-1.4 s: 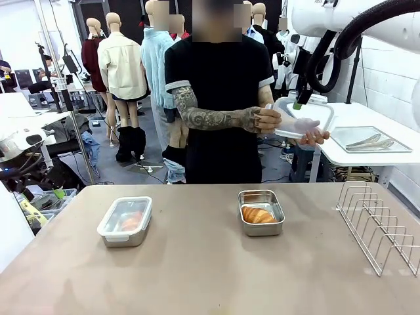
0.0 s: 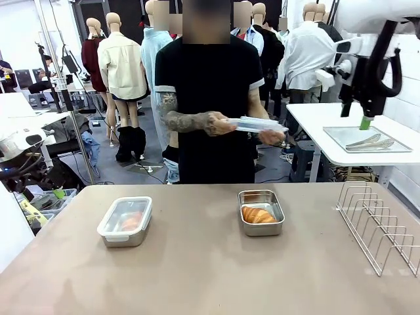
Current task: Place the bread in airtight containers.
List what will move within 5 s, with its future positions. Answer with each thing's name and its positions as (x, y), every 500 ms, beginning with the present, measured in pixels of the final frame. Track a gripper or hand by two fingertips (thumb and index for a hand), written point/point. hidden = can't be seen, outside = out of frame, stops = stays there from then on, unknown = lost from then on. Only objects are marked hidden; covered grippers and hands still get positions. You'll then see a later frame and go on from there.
clear plastic lid with white rim: (257, 125) (240, 131) (223, 137) (226, 140) (228, 144) (249, 173) (259, 199) (260, 205) stops
hand on the left: (230, 119)/(236, 126) (215, 125)/(220, 132) (199, 131)/(203, 138) (208, 138)/(208, 147) (217, 145)/(214, 155) (235, 172)/(226, 183) (244, 197)/(231, 210) (245, 203)/(234, 216) (245, 204)/(237, 217) (252, 207)/(246, 222) (272, 212)/(263, 234)
hand on the right: (278, 123)/(283, 137) (260, 130)/(263, 141) (242, 136)/(243, 144) (234, 133)/(248, 144) (226, 129)/(252, 144) (261, 166)/(280, 173) (272, 194)/(288, 196) (273, 199)/(286, 202) (274, 200)/(284, 205) (271, 197)/(278, 204) (260, 189)/(264, 198)
robot's right gripper: (343, 117)/(360, 129) (358, 136)/(378, 149) (360, 142)/(381, 155) stops

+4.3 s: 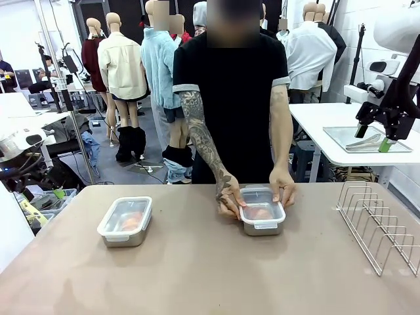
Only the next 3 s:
hand on the left: (245, 205)/(240, 218) (264, 210)/(256, 229) (250, 199)/(243, 218) (215, 177)/(210, 192) (178, 181)/(175, 188) outside outside
hand on the right: (275, 200)/(283, 206) (264, 192)/(270, 200) (260, 184)/(267, 192) (261, 176)/(271, 182) (259, 182)/(265, 187) (248, 186)/(252, 191) (250, 187)/(254, 192)

